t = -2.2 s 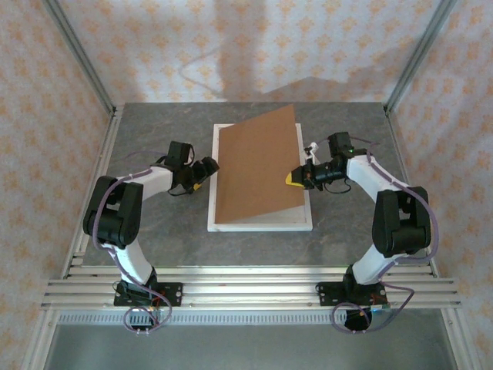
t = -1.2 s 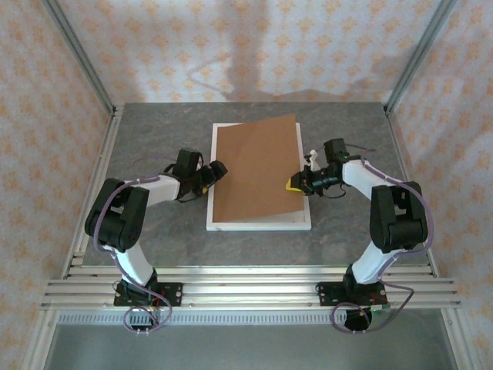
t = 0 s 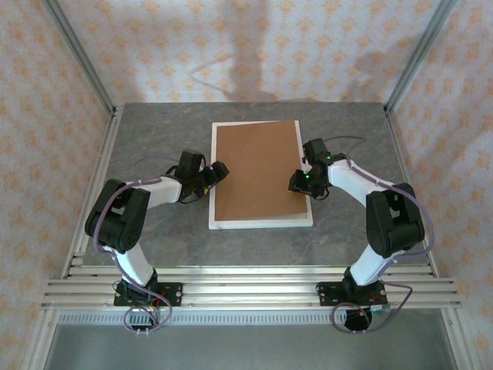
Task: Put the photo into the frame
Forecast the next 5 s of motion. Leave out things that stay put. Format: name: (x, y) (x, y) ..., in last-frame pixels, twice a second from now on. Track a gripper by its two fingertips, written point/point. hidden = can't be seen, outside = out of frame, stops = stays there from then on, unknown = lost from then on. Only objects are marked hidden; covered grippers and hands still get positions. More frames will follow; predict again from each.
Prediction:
brown backing board: (259, 172) (262, 174) (263, 174) (263, 175) (261, 175) (260, 174) (260, 174) (260, 174) (260, 174) (260, 182) (260, 195)
white picture frame: (259, 176) (261, 176) (263, 177) (263, 177) (262, 176) (260, 176) (260, 176) (260, 176) (260, 176) (260, 183) (260, 196)
robot's left gripper: (211, 186)/(227, 173) (215, 189)/(231, 176) (213, 189)/(229, 176) (214, 190)/(230, 177) (207, 188)/(224, 175) (182, 185)/(199, 170) (188, 172)/(207, 163) (206, 165)/(223, 160) (213, 165)/(220, 163) (214, 165)/(218, 164) (208, 181)/(222, 176)
robot's right gripper: (293, 189)/(303, 192) (300, 186)/(315, 190) (298, 184)/(313, 187) (291, 186)/(305, 191) (292, 181)/(306, 185) (280, 188)/(293, 191) (297, 171)/(313, 174) (297, 160)/(309, 162) (300, 162)/(305, 163) (303, 165)/(306, 166) (304, 184)/(311, 187)

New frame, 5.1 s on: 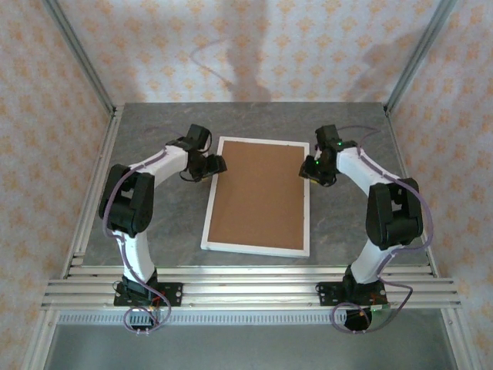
robot's left gripper: (207, 176)/(222, 170) (206, 164)/(219, 160) (210, 170)/(219, 168) stops
robot's right gripper: (303, 176)/(311, 180) (306, 159)/(313, 162) (306, 164)/(313, 166) (303, 164)/(312, 167) (299, 163)/(318, 166) (294, 161)/(314, 165) (311, 163)/(329, 168) (307, 193)/(323, 197) (305, 196)/(321, 200) (299, 196)/(316, 200) (301, 189)/(320, 192)

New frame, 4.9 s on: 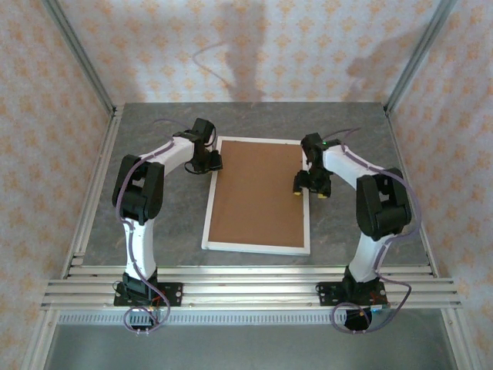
robot's right gripper: (300, 193)/(318, 196) (309, 200)/(329, 204) (304, 192)/(322, 197) (304, 194)/(323, 198) (301, 194)/(320, 199) (308, 199)/(327, 204) (307, 216)/(327, 222) (302, 218)/(321, 223) (298, 219)/(316, 224) (297, 220)/(316, 226) (300, 193)/(320, 200)

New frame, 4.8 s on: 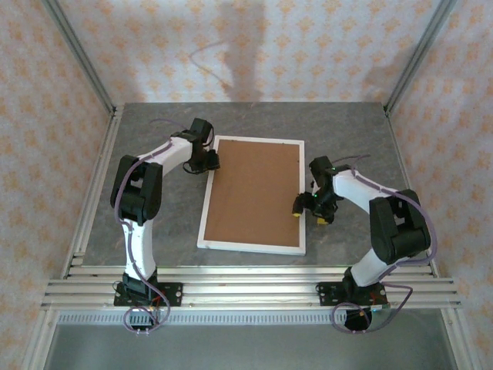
robot's left gripper: (210, 169)/(216, 168) (200, 157)/(215, 153) (192, 149)/(207, 146) (196, 157)/(209, 155) (200, 155)/(214, 152) (203, 155)/(217, 153) (207, 157)/(220, 155) (209, 158)/(223, 156) (210, 161)/(227, 158) (190, 178)/(207, 173) (191, 184)/(208, 180)
robot's right gripper: (298, 215)/(317, 221) (298, 176)/(316, 182) (299, 174)/(308, 177) stops

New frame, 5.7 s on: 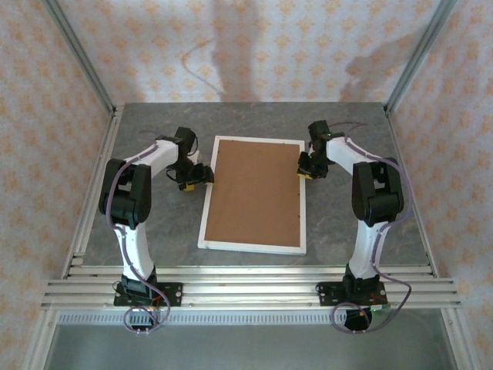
robot's left gripper: (194, 189)/(211, 185) (198, 189)/(215, 187) (202, 190)/(219, 189) (202, 187)/(220, 185) (184, 195)/(203, 190) (184, 227)/(203, 223) (187, 223)/(206, 219) (189, 222)/(207, 219) (194, 224)/(212, 221) (195, 222)/(213, 219) (186, 180)/(209, 170)
robot's right gripper: (301, 175)/(304, 176) (301, 175)/(304, 176) (302, 174)/(304, 175) (302, 174)/(305, 175) (302, 174)/(305, 175) (302, 174)/(305, 175) (302, 174)/(305, 175) (302, 174)/(305, 175) (302, 174)/(305, 175) (302, 174)/(305, 175) (296, 177)/(314, 181)

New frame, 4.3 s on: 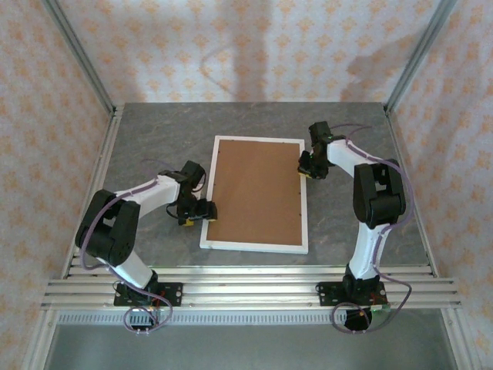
brown backing board: (257, 194) (257, 194) (257, 194) (256, 193) (251, 186) (242, 177) (240, 176) (240, 176) (245, 174) (253, 172) (257, 171)
white picture frame: (257, 196) (257, 196) (257, 196) (256, 194) (251, 187) (242, 179) (240, 177) (240, 177) (245, 176) (253, 174) (257, 173)
robot's left gripper: (195, 224)/(213, 221) (198, 195)/(217, 190) (179, 177)/(200, 162) (160, 185)/(179, 168) (163, 188)/(181, 171) (155, 186)/(175, 169) (166, 207)/(188, 191) (176, 212)/(194, 193) (183, 208)/(200, 189) (191, 184)/(209, 168) (184, 169)/(204, 154)
robot's right gripper: (302, 174)/(305, 175) (299, 174)/(313, 179) (267, 204)/(288, 199) (245, 252)/(262, 236) (242, 242)/(251, 233) (207, 205)/(224, 199) (281, 155)/(298, 164) (294, 151)/(305, 160) (297, 153)/(301, 156) (308, 183)/(315, 191) (319, 144)/(337, 155)

